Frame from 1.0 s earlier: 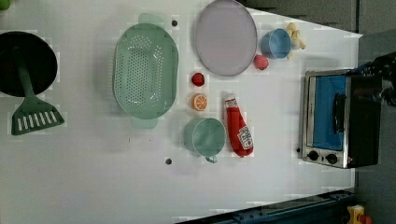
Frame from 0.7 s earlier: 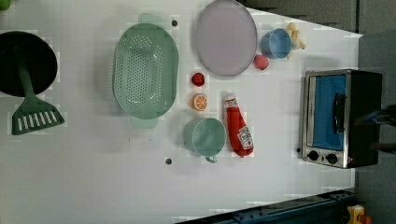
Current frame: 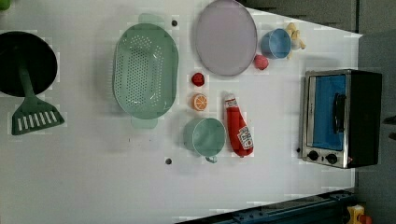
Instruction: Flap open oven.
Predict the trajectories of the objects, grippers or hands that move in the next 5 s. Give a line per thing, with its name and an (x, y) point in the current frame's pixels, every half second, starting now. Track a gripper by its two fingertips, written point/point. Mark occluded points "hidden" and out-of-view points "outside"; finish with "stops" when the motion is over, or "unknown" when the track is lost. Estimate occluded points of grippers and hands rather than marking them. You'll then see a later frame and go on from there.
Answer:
blue oven door with black handle: (327, 113) (327, 113) (327, 113) (327, 113) (327, 113) (327, 113) (327, 113) (326, 113) (318, 112) (306, 112) (300, 112)
black robot gripper: (383, 121)/(389, 136) (370, 126)/(373, 131) (365, 123)/(367, 127) (361, 121)/(361, 124) (355, 118)/(355, 121) (346, 119)/(346, 122) (338, 117)/(338, 120) (335, 116)/(335, 119) (320, 114)/(320, 117) (299, 112)/(299, 115) (290, 111)/(290, 114)

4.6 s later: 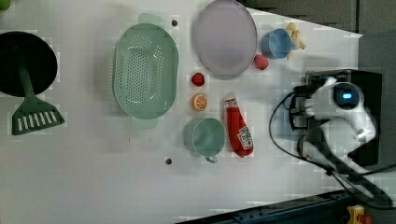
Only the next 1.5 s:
blue oven door with black handle: (305, 112) (300, 112) (294, 112) (289, 111)
black robot gripper: (297, 111)/(297, 114) (289, 111)/(289, 114) (281, 111)/(281, 114) (273, 110)/(273, 113)

